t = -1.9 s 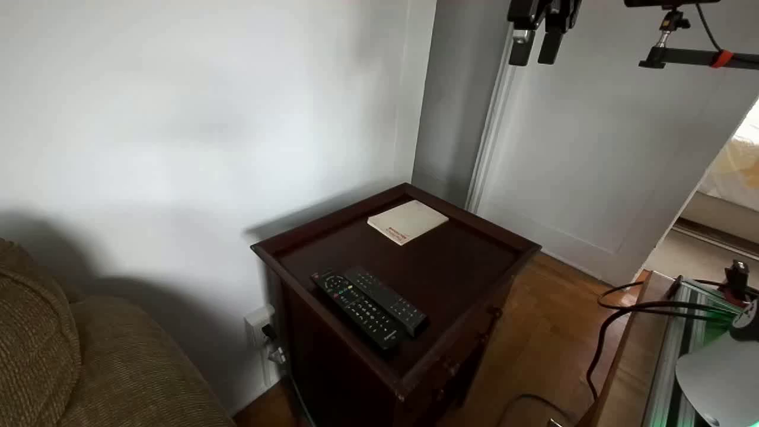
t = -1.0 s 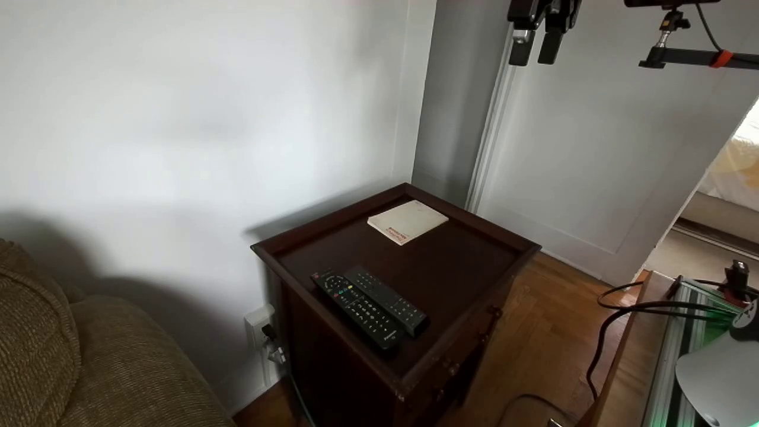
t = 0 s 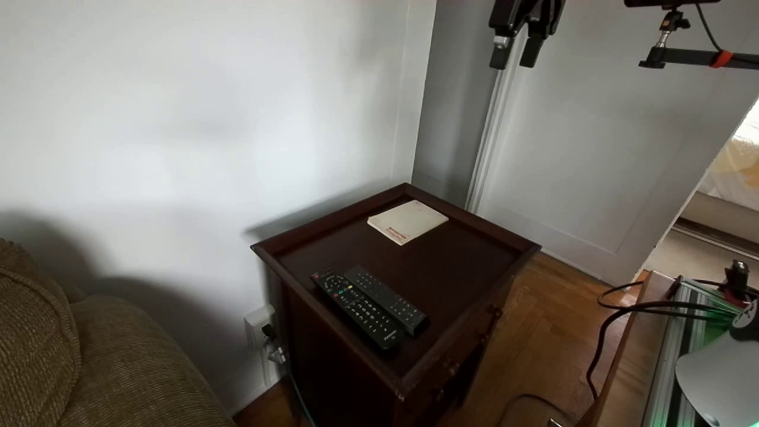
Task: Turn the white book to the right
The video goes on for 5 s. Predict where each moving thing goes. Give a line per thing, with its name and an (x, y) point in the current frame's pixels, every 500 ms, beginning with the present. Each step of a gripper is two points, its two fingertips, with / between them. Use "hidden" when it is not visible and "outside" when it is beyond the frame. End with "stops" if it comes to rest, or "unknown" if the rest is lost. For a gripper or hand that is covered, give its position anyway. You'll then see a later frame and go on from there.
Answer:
gripper: (524, 67)/(497, 68) (500, 98)/(475, 102) (499, 95)/(473, 98) (473, 130)/(446, 137) (449, 166)/(424, 177) (437, 187)/(415, 198) (436, 189)/(413, 200) (432, 200)/(411, 212) (422, 212)/(402, 223) (413, 216)/(401, 223) (407, 221)/(407, 221)

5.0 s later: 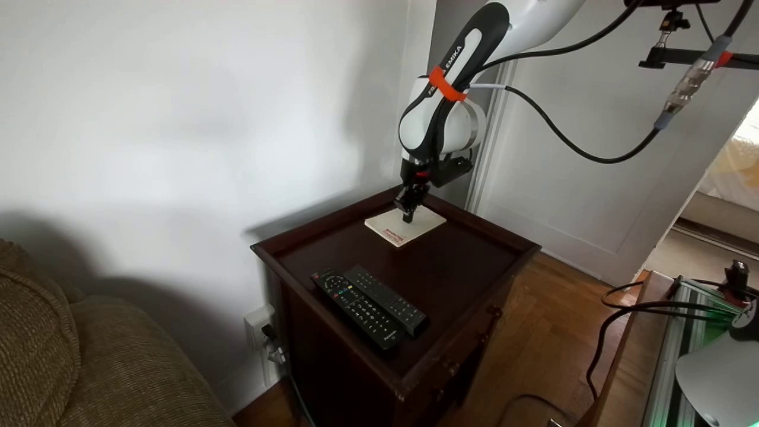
white book: (406, 224) (407, 225) (414, 230) (421, 235) (427, 238) stops
gripper: (407, 221)/(407, 221) (409, 222)/(409, 222) (416, 225)/(416, 225) (423, 231)/(423, 231) (428, 235)/(428, 235) (429, 235)/(429, 235) (418, 234)/(418, 234) stops

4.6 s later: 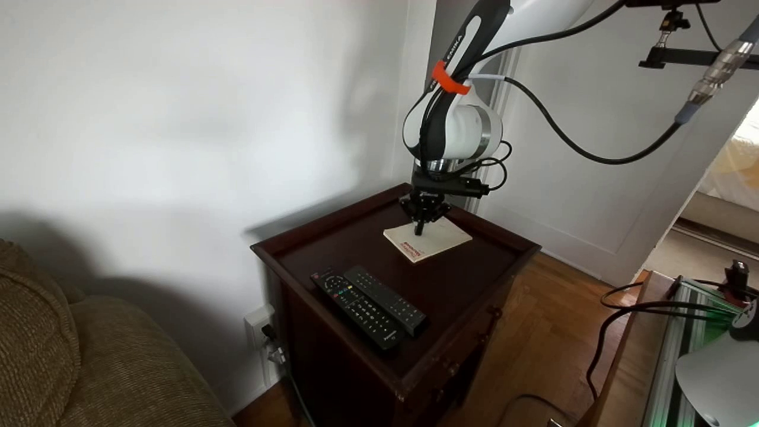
gripper: (417, 234)/(417, 234) (417, 234)/(417, 234) (417, 229)/(407, 228) (434, 216)/(409, 223) (449, 220)/(428, 231) (435, 233)/(428, 238) (429, 235)/(428, 235) (428, 235)/(428, 235) (419, 240)/(419, 240) (417, 240)/(417, 240) (413, 245)/(413, 245)

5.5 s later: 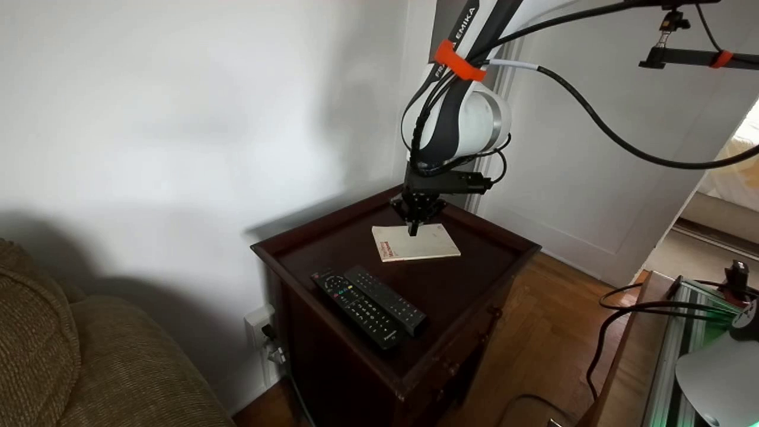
gripper: (411, 233)/(411, 233) (411, 238)/(411, 238) (413, 235)/(412, 236) (417, 238)/(417, 238) (418, 238)/(418, 238) (419, 238)/(419, 238) (425, 242)/(424, 242) (428, 247)/(428, 247) (428, 251)/(427, 251) (420, 247)/(419, 247) (416, 244)/(415, 243)

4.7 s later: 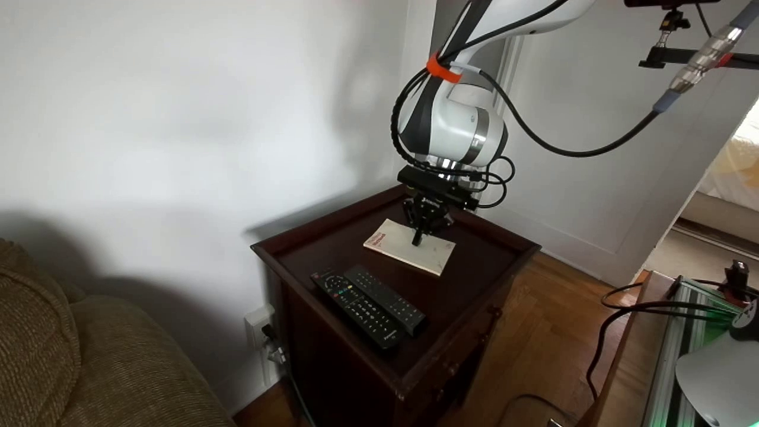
white book: (409, 247) (412, 246) (419, 244) stops
gripper: (416, 244)/(416, 244) (416, 243)/(415, 243) (428, 240)/(428, 240) (431, 239)/(431, 239) (431, 239)/(431, 239) (431, 239)/(431, 239) (430, 233)/(430, 232) (440, 219)/(427, 217) (463, 198)/(431, 203) (462, 182)/(433, 196) (459, 173)/(434, 190)

